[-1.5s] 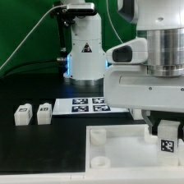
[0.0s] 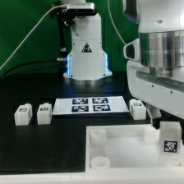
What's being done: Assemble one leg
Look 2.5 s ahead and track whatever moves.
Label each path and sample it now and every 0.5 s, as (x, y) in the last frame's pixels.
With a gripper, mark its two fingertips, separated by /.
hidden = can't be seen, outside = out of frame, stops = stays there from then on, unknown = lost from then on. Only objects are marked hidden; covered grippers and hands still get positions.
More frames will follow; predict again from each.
gripper: (161, 128)/outside (151, 132)/outside (152, 135)/outside (161, 134)/(179, 137) (164, 132)/(173, 139) (169, 132)/(168, 140)

